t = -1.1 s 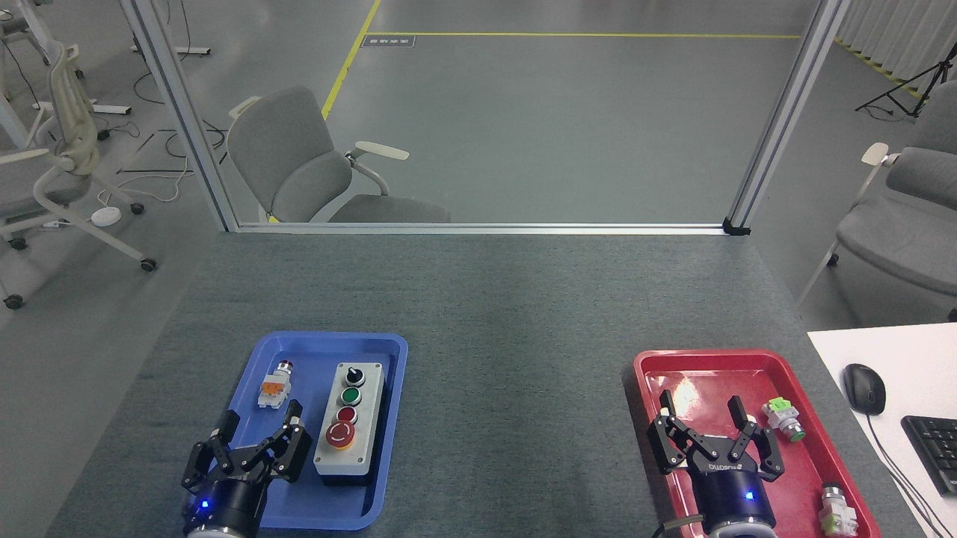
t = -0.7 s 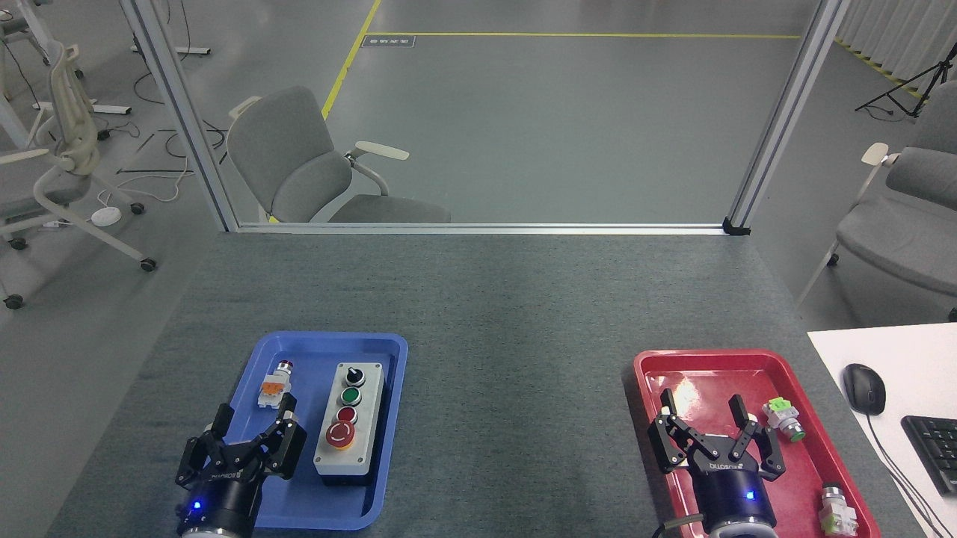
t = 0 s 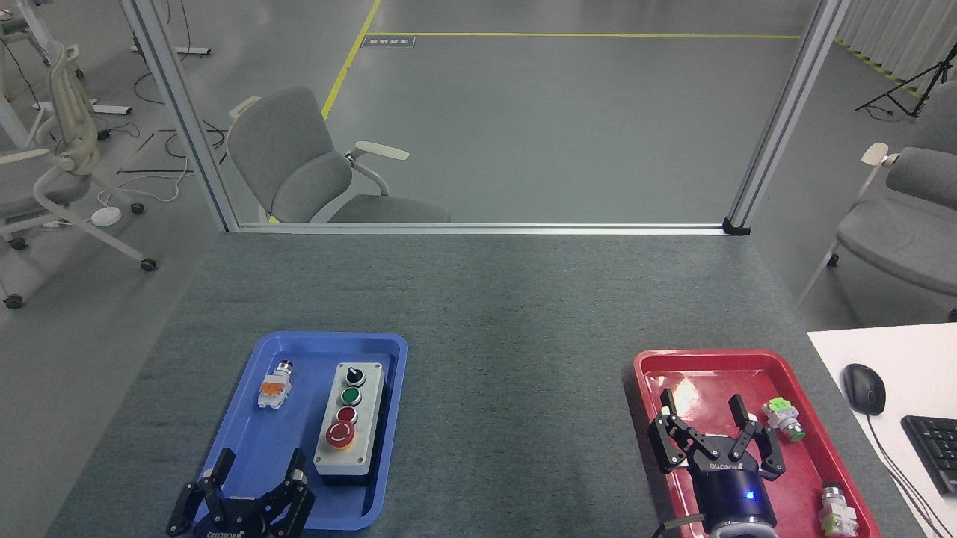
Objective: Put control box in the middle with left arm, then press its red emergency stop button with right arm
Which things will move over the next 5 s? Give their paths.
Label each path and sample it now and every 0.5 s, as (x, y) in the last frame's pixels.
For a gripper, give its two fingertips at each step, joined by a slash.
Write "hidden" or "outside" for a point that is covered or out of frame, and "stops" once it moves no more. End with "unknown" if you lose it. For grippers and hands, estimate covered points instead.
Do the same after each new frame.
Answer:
grey control box with buttons: (350, 421) (350, 421) (350, 421) (350, 421) (350, 420) (349, 407) (347, 387) (399, 360) (514, 405) (532, 422) (528, 427)
robot's left gripper: (230, 451)/(295, 450) (294, 470)/(356, 472) (307, 455)/(367, 456) (311, 445)/(369, 445) (316, 436)/(372, 435) (346, 420)/(352, 420) (342, 394)/(342, 394) (391, 370)/(391, 370) (511, 418)/(511, 418) (517, 428)/(531, 435) (496, 409)/(549, 436)
robot's right gripper: (728, 397)/(667, 393) (730, 397)/(668, 394) (727, 398)/(665, 394) (724, 398)/(662, 394) (725, 397)/(663, 393) (728, 398)/(666, 394) (728, 398)/(666, 395) (710, 399)/(649, 397) (716, 401)/(654, 399) (710, 403)/(650, 401) (702, 401)/(649, 400)

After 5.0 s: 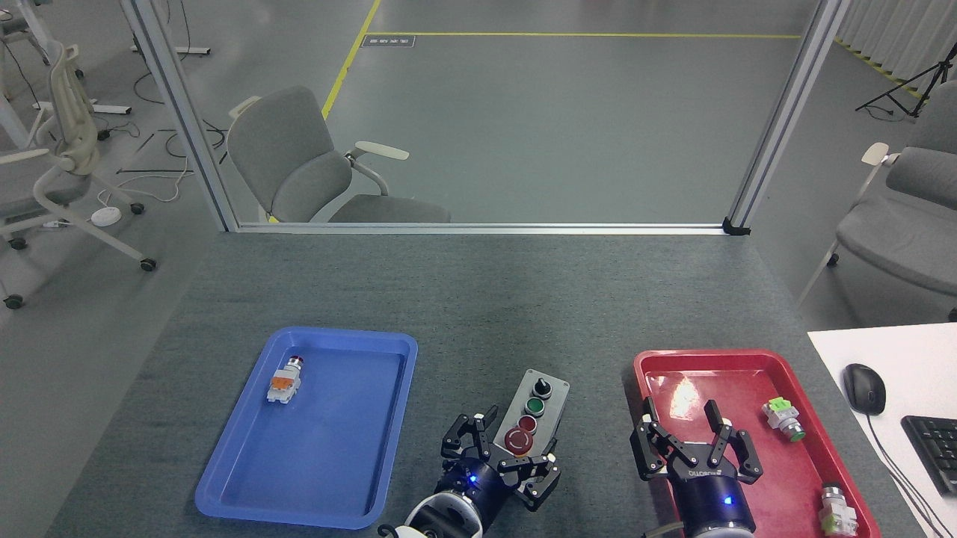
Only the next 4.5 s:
robot's left gripper: (497, 408)/(550, 435) (412, 413)/(463, 438) (250, 386)/(305, 390) (220, 390)/(277, 386) (212, 387)/(271, 383) (211, 405)/(272, 402) (212, 405)/(274, 402) (211, 397)/(273, 394) (212, 392)/(274, 389) (239, 419)/(298, 413)
robot's right gripper: (701, 401)/(650, 399) (641, 398)/(641, 398) (585, 404)/(585, 404) (536, 417)/(536, 417) (525, 431)/(525, 431) (525, 443)/(525, 443) (572, 380)/(514, 392) (675, 383)/(617, 386) (739, 417)/(678, 417) (739, 417)/(677, 417)

